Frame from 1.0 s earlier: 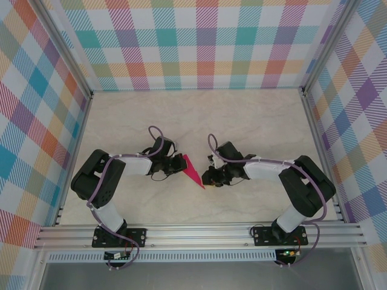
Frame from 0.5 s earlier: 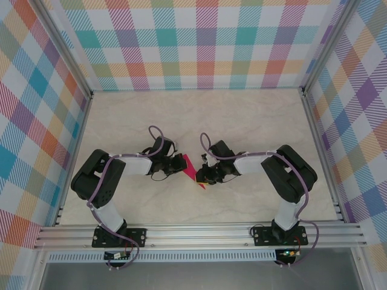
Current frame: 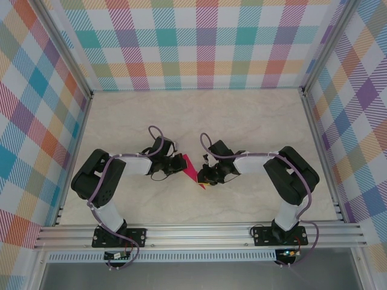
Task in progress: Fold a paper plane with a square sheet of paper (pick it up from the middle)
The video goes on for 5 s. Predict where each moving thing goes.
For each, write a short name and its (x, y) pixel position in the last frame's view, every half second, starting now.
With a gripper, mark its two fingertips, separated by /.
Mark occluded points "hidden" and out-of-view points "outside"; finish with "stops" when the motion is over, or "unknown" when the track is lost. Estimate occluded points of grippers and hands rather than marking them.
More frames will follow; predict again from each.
robot's left gripper: (186, 167)/(186, 167) (187, 167)/(187, 167) (187, 167)/(187, 167) (182, 168)/(186, 166) (172, 168)/(184, 161) (176, 171)/(191, 163) (178, 170)/(193, 163) (181, 170)/(190, 166) (180, 171)/(182, 170) (178, 174)/(178, 174) (177, 174)/(178, 174)
robot's right gripper: (198, 182)/(201, 183) (199, 180)/(202, 180) (202, 178)/(206, 179) (200, 176)/(204, 177) (201, 181)/(204, 182) (205, 177)/(209, 177) (206, 177)/(210, 178) (206, 177)/(210, 178) (204, 177)/(209, 178) (194, 172)/(200, 173) (189, 172)/(195, 172)

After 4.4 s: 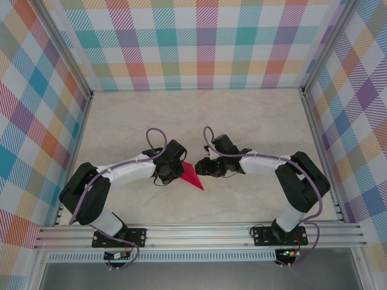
red folded paper plane: (188, 173) (188, 173) (188, 173) (188, 172) (187, 170) (187, 169) (203, 160) (213, 156) stops
robot's left gripper: (178, 175)/(178, 175) (177, 174)/(178, 174) (177, 174)/(177, 174) (177, 174)/(177, 174) (177, 174)/(177, 174) (178, 172)/(180, 171) (171, 167)/(178, 164) (165, 171)/(173, 168) (165, 171)/(172, 168) (165, 171)/(172, 168) (146, 167)/(164, 161)
robot's right gripper: (195, 173)/(202, 173) (189, 171)/(196, 172) (187, 176)/(194, 176) (188, 178)/(193, 178) (188, 179)/(192, 178) (192, 176)/(192, 176) (214, 162)/(215, 162) (214, 162)/(216, 163) (214, 164)/(216, 164) (213, 162)/(219, 162) (230, 137)/(249, 138)

